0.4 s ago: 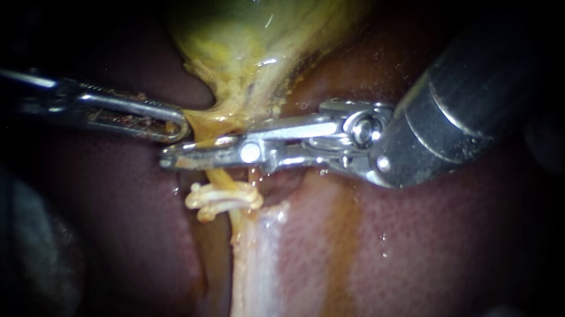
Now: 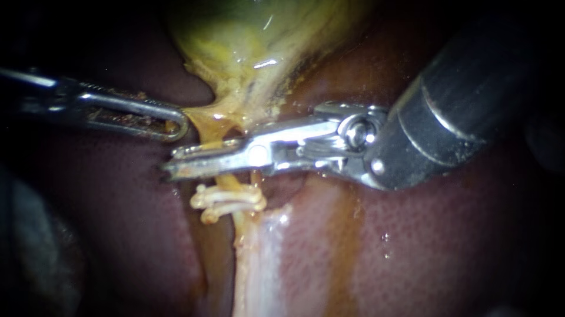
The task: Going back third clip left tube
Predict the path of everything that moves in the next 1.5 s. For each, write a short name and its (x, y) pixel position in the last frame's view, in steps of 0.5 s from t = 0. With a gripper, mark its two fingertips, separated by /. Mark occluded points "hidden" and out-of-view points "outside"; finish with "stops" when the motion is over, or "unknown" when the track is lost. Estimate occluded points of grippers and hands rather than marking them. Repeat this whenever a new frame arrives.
right gripper: (167, 173)/(169, 160) (179, 173)/(187, 145) (256, 180)/(264, 133) (325, 203)/(326, 147)

